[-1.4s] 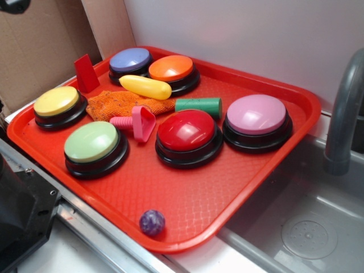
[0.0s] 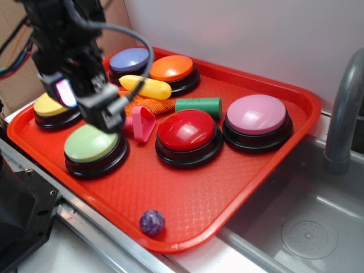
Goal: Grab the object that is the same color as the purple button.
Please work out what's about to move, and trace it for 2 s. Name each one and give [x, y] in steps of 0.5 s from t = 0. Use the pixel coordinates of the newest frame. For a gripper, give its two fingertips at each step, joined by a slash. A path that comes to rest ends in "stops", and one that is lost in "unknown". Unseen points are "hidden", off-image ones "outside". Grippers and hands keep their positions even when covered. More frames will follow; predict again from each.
robot's right gripper: [81, 111]/[113, 128] [118, 169]/[155, 190] [138, 210]/[174, 230] [153, 221]/[183, 237] [148, 220]/[171, 232]

